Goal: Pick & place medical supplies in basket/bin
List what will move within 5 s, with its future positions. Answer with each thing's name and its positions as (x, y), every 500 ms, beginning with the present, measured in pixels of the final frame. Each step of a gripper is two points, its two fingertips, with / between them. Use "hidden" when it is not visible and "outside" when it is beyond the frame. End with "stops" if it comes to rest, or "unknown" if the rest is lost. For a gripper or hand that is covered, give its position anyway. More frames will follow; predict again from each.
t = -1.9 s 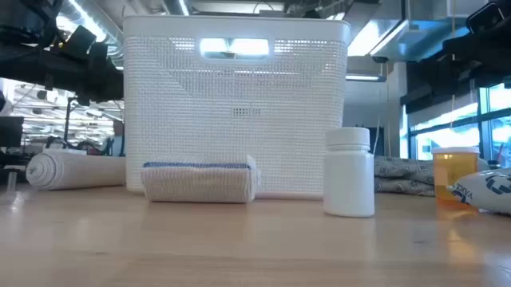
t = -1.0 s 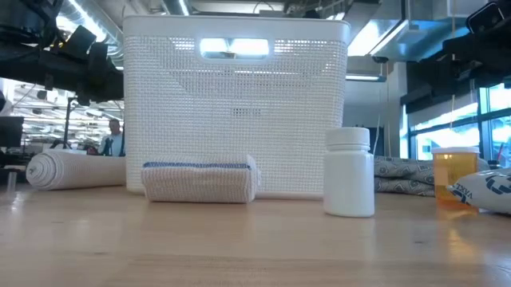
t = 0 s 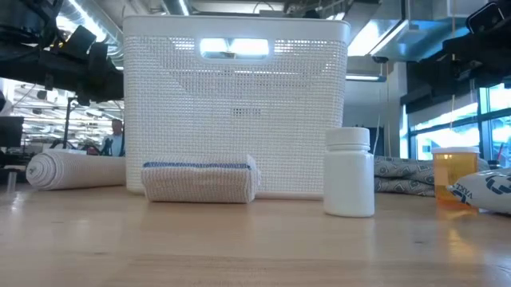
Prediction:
robot's left gripper: (141, 93)/(144, 90) (141, 93)/(144, 90) (141, 93)/(144, 90) (141, 93)/(144, 90) (141, 93)/(144, 90) (141, 93)/(144, 90) (141, 92)/(144, 91) (141, 90)/(144, 90) (141, 85)/(146, 83) (138, 91)/(144, 84) (114, 125)/(124, 116)
robot's right gripper: (445, 42)/(410, 66) (445, 42)/(410, 66) (445, 42)/(410, 66) (445, 42)/(410, 66) (445, 42)/(410, 66) (445, 42)/(410, 66) (445, 42)/(410, 66) (439, 42)/(408, 69) (438, 32)/(408, 61) stops

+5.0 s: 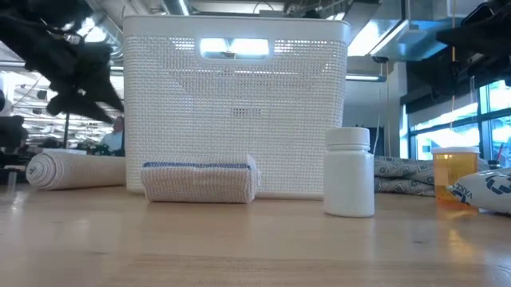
plain white bandage roll: (83, 171) (83, 171) (81, 171) (96, 144) hidden hidden hidden hidden hidden hidden hidden
robot's left gripper: (114, 125)/(124, 116) (92, 164)/(104, 158) (95, 174)/(102, 170) (121, 147)/(122, 146) (137, 69)/(138, 69) (213, 19)/(213, 19) (243, 106)/(243, 106) (231, 154)/(231, 155) (234, 154)/(234, 155) (236, 131)/(236, 135) (242, 32)/(241, 32)
robot's right gripper: (438, 34)/(408, 64) (438, 36)/(408, 65) (438, 38)/(408, 66) (422, 46)/(402, 71) stops

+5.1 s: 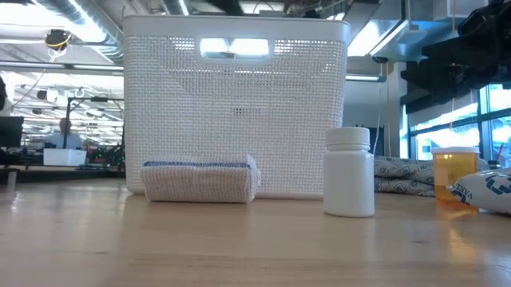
blue-striped bandage roll: (200, 181) (200, 181) (201, 180) (202, 180) (202, 179) (202, 179) (202, 179) (202, 179) (197, 176) (176, 164) (160, 154)
robot's left gripper: (242, 16)/(238, 16) outside (221, 36)/(193, 41) (235, 115)/(209, 129) (250, 111)/(229, 123) (245, 115)/(218, 131) (242, 116)/(223, 130) (223, 157)/(204, 181) (215, 167)/(202, 185) (207, 177)/(199, 188) (167, 116)/(167, 116)

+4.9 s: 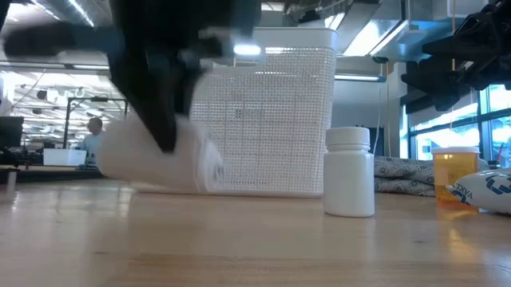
robot's left gripper: (174, 147)/(173, 148) outside (245, 13)/(245, 13) (252, 87)/(252, 87) (250, 124)/(250, 124) (249, 130)/(249, 131) (248, 128)/(246, 133) (246, 109)/(244, 115) (240, 10)/(239, 9) (194, 0)/outside (174, 15)/(173, 11)
robot's right gripper: (422, 46)/(402, 76) (422, 46)/(402, 76) (422, 46)/(402, 76) (422, 47)/(402, 76) (422, 47)/(402, 76) (422, 47)/(402, 76) (422, 46)/(402, 76) (422, 47)/(402, 76) (422, 47)/(402, 75) (423, 36)/(402, 66) (416, 24)/(398, 52)

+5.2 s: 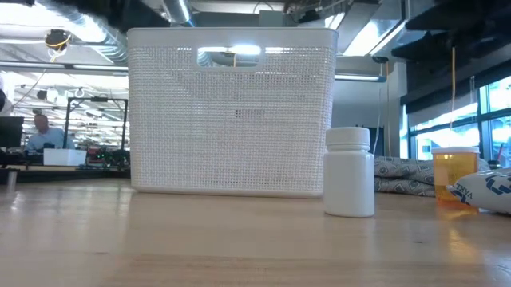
amber pill bottle: (456, 178) (456, 178) (456, 178) (456, 178) (456, 178) (456, 178) (456, 178) (431, 142) (390, 82) (349, 22) (281, 3)
robot's left gripper: (171, 30)/(171, 27) (168, 55)/(168, 52) (168, 57)/(168, 55) (168, 57)/(168, 55) (168, 57)/(168, 55) (169, 60)/(169, 57) stops
robot's right gripper: (405, 25)/(392, 52) (405, 65)/(404, 92) (437, 126)/(445, 141) (454, 121)/(461, 138) (452, 119)/(459, 141) (453, 161)/(463, 166) (452, 165)/(461, 168) (454, 165)/(460, 167) (478, 147)/(481, 155) outside/(369, 27) outside

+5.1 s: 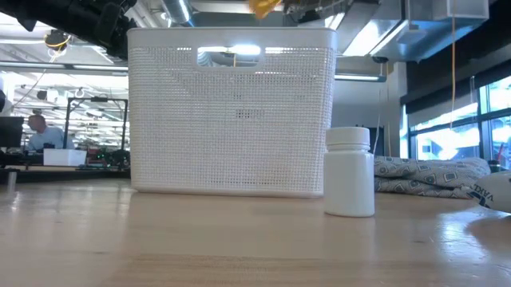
amber pill bottle: (266, 2) (243, 86) (243, 130) (248, 148) (252, 160) (253, 163) (257, 165) (260, 168) stops
robot's left gripper: (170, 62)/(170, 60) (170, 62)/(170, 60) (170, 62)/(170, 60) (170, 62)/(170, 60) (170, 62)/(170, 61) (170, 63)/(170, 61) (170, 63)/(170, 61) (170, 62)/(170, 61) (171, 62)/(171, 60) (171, 60)/(171, 57) (174, 50)/(174, 46)
robot's right gripper: outside (235, 89)/(236, 91) (243, 130)/(241, 133) (249, 141)/(248, 143) (245, 151)/(254, 151) (247, 152)/(257, 152) (245, 151)/(257, 152) (241, 123)/(254, 125) (264, 36)/(276, 48) outside/(337, 6) outside/(400, 23)

